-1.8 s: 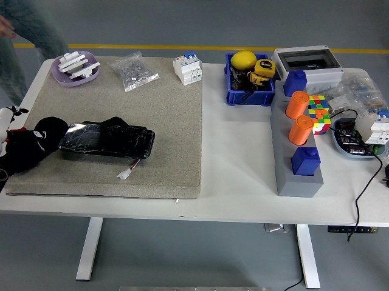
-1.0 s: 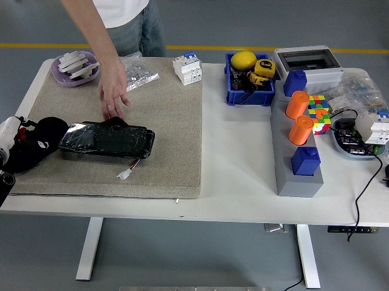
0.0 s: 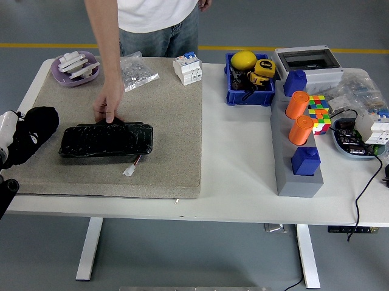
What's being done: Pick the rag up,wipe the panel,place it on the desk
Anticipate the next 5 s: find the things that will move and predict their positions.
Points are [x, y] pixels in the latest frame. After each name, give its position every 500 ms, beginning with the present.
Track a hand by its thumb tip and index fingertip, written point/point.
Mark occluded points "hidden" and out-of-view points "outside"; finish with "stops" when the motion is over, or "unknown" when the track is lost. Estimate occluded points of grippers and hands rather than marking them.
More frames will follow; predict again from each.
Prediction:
black and red rag: [28, 137] [33, 131] [49, 137] [74, 138] [104, 140] [131, 142] [137, 142] [116, 138] [87, 135] [55, 135] [55, 135]
left robot hand: [37, 134]/[26, 119] [40, 131]/[29, 112] [56, 137]/[47, 118] [80, 138]/[72, 119] [111, 141]/[105, 120] [138, 144]/[135, 122] [144, 145]/[141, 122] [124, 140]/[118, 118] [92, 136]/[84, 116] [60, 136]/[51, 117] [61, 136]/[51, 117]

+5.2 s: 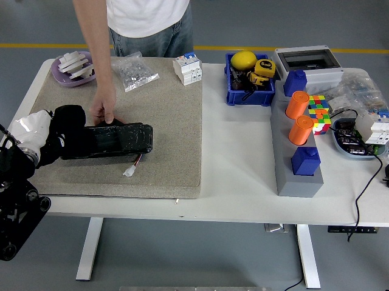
black and red rag: [60, 135] [86, 137] [114, 140] [136, 144] [125, 142] [97, 138] [71, 137] [61, 137] [86, 137] [119, 137] [141, 139]
left robot hand: [65, 136]/[55, 116] [91, 138]/[84, 118] [119, 142]/[115, 120] [142, 148]/[139, 124] [131, 146]/[127, 123] [100, 141]/[95, 120] [75, 138]/[67, 119] [65, 139]/[57, 119] [88, 138]/[82, 118] [123, 140]/[119, 118] [147, 143]/[145, 121]

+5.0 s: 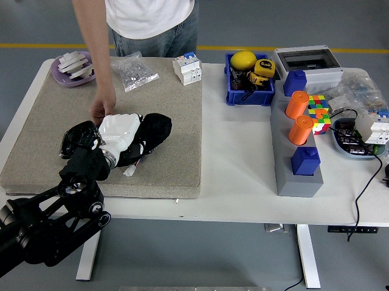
black and red rag: [141, 139] [128, 139] [102, 137] [71, 136] [43, 135] [37, 139] [34, 147] stops
left robot hand: [147, 143]/[145, 121] [131, 142]/[128, 119] [104, 140]/[99, 119] [74, 139]/[67, 119] [48, 136]/[39, 117] [44, 139]/[35, 120] [45, 147]/[36, 126] [46, 148]/[32, 121] [44, 124]/[21, 101] [38, 93]/[13, 78] [32, 76]/[12, 67]
human hand on the left: [109, 122]/[126, 123] [109, 122]/[126, 123] [108, 123]/[126, 122] [108, 124]/[126, 122] [109, 123]/[127, 123] [90, 38]/[104, 45] outside outside outside outside outside
human hand on the right: outside outside outside [179, 7]/[181, 15] [168, 16]/[173, 24] [113, 19]/[118, 28] outside outside outside outside outside

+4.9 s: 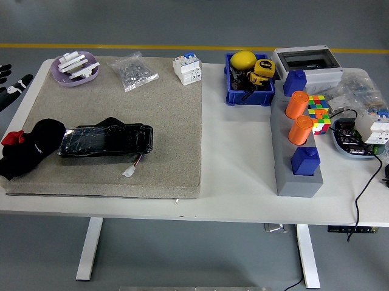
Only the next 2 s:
left robot hand: [32, 76]/[11, 66] [31, 76]/[14, 69] [32, 77]/[17, 72] [34, 77]/[21, 72] [36, 76]/[23, 71]
right robot hand: outside [380, 289]/[388, 290] [378, 284]/[388, 287] stops

